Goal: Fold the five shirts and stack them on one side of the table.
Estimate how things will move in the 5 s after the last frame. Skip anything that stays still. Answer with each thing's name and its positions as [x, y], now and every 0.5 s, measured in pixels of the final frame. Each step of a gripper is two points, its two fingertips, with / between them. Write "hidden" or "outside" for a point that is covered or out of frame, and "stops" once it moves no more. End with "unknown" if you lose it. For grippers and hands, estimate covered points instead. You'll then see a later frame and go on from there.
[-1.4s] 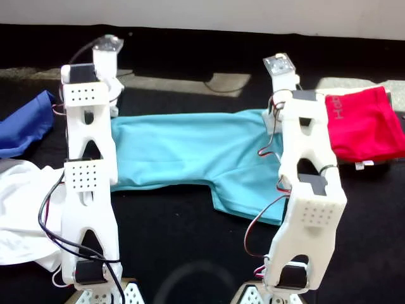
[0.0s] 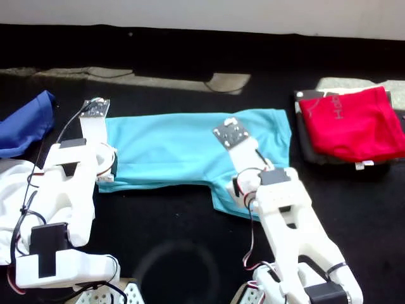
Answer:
turquoise shirt: [201, 156] [201, 156] [201, 156] [201, 156] [201, 156] [201, 156] [201, 156] [201, 155] [194, 146] [192, 143] [192, 143]
right gripper: [235, 200]/[246, 195] [231, 203]/[243, 197] [227, 206]/[240, 200] [222, 210]/[237, 202] [229, 218]/[244, 209] [236, 227]/[251, 217] [238, 216]/[244, 212] [249, 198]/[253, 196] [251, 153]/[256, 151] [256, 123]/[269, 122] [231, 126]/[246, 124]

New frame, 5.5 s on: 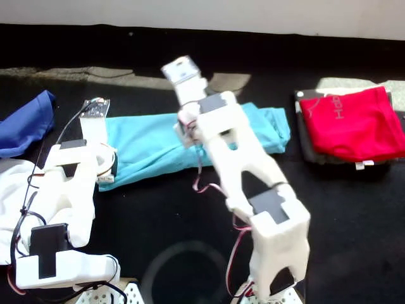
turquoise shirt: [192, 143] [192, 143] [192, 145] [192, 145] [191, 145] [191, 146] [191, 146] [188, 146] [166, 148] [182, 146] [207, 141]
left gripper: [113, 175]/[108, 175] [113, 175]/[108, 175] [113, 175]/[108, 175] [115, 169]/[103, 170] [118, 161]/[97, 162] [121, 154]/[92, 156] [121, 156]/[92, 158] [116, 156]/[94, 156] [90, 150]/[85, 151] [149, 135]/[144, 135] [218, 127]/[213, 125]
right gripper: [187, 144]/[195, 141] [177, 151]/[183, 148] [173, 144]/[179, 141] [187, 134]/[193, 132] [206, 123]/[213, 121] [230, 120]/[238, 118] [275, 161]/[286, 161] [289, 190]/[299, 191] [289, 227]/[298, 229] [287, 232]/[296, 235] [287, 232]/[296, 235]

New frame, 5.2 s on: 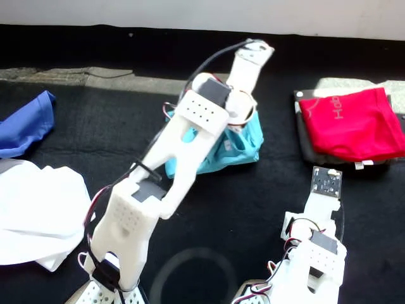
left gripper: [236, 129]/[232, 127] [254, 119]/[232, 112] [228, 143]/[218, 138] [241, 145]/[235, 142] [254, 148]/[249, 145] [247, 131]/[242, 129] [215, 116]/[209, 114] [142, 146]/[136, 145] [119, 192]/[114, 192] stops
right gripper: [287, 232]/[296, 235] [287, 232]/[296, 235] [287, 232]/[296, 235] [287, 232]/[296, 235] [287, 232]/[296, 235] [287, 232]/[296, 234] [275, 213]/[286, 214] [244, 205]/[259, 201] [237, 175]/[256, 170] [240, 180]/[258, 175] [242, 178]/[253, 175]

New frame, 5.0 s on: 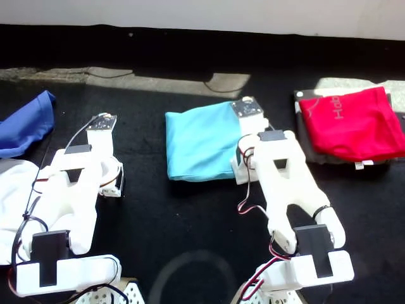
turquoise shirt: [215, 141] [215, 139] [216, 139] [218, 139] [219, 139] [219, 139] [219, 139] [219, 139] [220, 140] [231, 136] [279, 124]
right gripper: [242, 178]/[253, 175] [245, 166]/[255, 163] [249, 152]/[259, 149] [253, 137]/[263, 135] [251, 131]/[261, 129] [242, 131]/[251, 130] [238, 120]/[250, 118] [233, 135]/[254, 132] [230, 146]/[244, 143] [248, 137]/[254, 136] [286, 123]/[291, 123]

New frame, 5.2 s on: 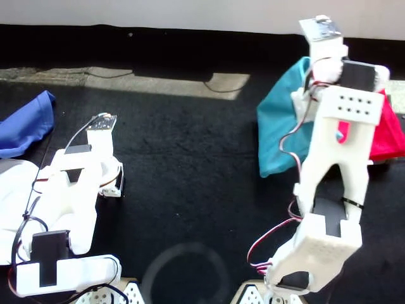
turquoise shirt: [301, 119] [339, 117] [353, 122] [361, 119] stops
white shirt: [38, 214] [38, 214] [38, 214] [38, 214] [38, 214] [38, 214] [38, 214] [38, 214] [38, 214] [39, 214] [48, 205]
left gripper: [121, 193]/[116, 193] [121, 193]/[116, 193] [121, 193]/[116, 193] [121, 193]/[116, 193] [121, 193]/[116, 193] [121, 193]/[116, 193] [117, 192]/[109, 191] [92, 193]/[71, 195] [43, 224]/[25, 231] [37, 236]/[28, 242] [71, 214]/[67, 217]
right gripper: [303, 117]/[308, 117] [354, 118]/[359, 120] [377, 130]/[382, 133] [382, 130]/[391, 134] [380, 107]/[393, 114] [386, 119]/[398, 125] [386, 119]/[397, 125] [378, 106]/[391, 112] [377, 93]/[389, 99] [334, 128]/[348, 131] [295, 176]/[308, 178]

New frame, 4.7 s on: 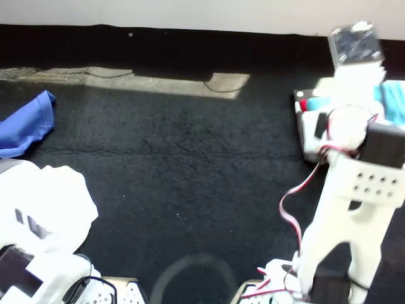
white shirt: [39, 213] [54, 200] [103, 186] [140, 178] [140, 179] [140, 179] [140, 179] [140, 174] [142, 169] [146, 175] [146, 175]
left gripper: [46, 235]/[42, 239] [88, 200]/[84, 202] [178, 168]/[173, 166] [201, 188]/[192, 180] [170, 236]/[155, 221] [168, 239]/[158, 229] [168, 239]/[163, 234] [140, 215]/[136, 213] [93, 181]/[88, 182] [68, 179]/[63, 179] [70, 178]/[65, 179]
right gripper: [307, 154]/[321, 156] [287, 191]/[300, 192] [276, 214]/[288, 215] [273, 219]/[285, 219] [273, 219]/[285, 219] [273, 219]/[285, 219] [273, 219]/[285, 219] [266, 213]/[278, 212] [250, 196]/[263, 194] [228, 206]/[242, 199] [208, 236]/[222, 224]

